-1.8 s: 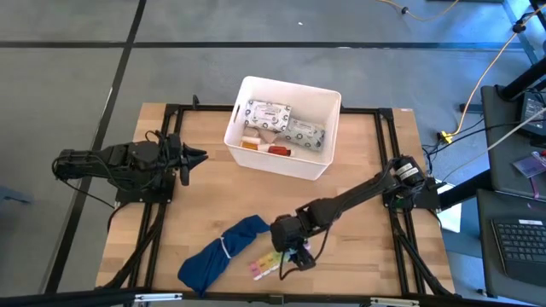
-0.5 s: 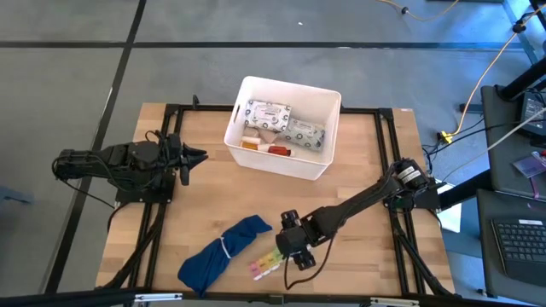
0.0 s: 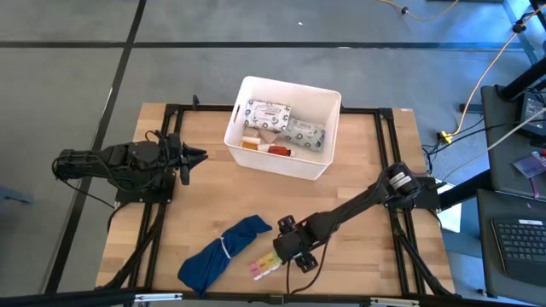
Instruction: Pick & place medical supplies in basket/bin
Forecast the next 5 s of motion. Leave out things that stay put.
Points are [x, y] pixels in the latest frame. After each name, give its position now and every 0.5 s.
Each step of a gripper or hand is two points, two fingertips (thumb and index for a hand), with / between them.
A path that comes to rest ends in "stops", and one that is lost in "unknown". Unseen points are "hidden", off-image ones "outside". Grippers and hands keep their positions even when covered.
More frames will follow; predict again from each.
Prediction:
rainbow pill organizer: [280, 259] [278, 258] [277, 258] [272, 249] [275, 209] [282, 150] [290, 107] [288, 97] [284, 101] [284, 104] [284, 107]
human hand: outside outside outside outside outside outside outside [329, 305]/[335, 291] [327, 303]/[333, 290] [322, 300]/[328, 288] [320, 298]/[325, 286]
robot's right gripper: [294, 259]/[285, 240] [294, 257]/[287, 242] [293, 257]/[288, 243] [293, 255]/[289, 240] [293, 221]/[295, 204] [290, 168]/[299, 155] [302, 120]/[309, 107] [300, 107]/[304, 94] [293, 115]/[295, 103] [296, 115]/[300, 103] [293, 119]/[296, 105]

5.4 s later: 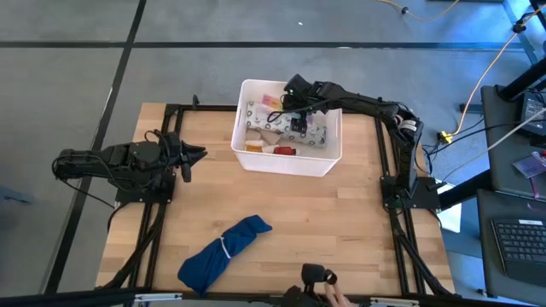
rainbow pill organizer: [289, 108] [300, 109] stops
robot's left gripper: [207, 149]/[208, 153] [206, 137]/[208, 140] [207, 124]/[208, 127] [203, 123]/[204, 125] [199, 132]/[200, 134] [201, 139]/[202, 140] [209, 146]/[210, 147] stops
robot's right gripper: [293, 120]/[297, 103] [289, 103]/[298, 84] [284, 141]/[291, 120] [330, 183]/[326, 160] [343, 185]/[339, 164] [353, 188]/[345, 168] [358, 188]/[350, 168] [346, 188]/[343, 170] [346, 193]/[342, 174] stops

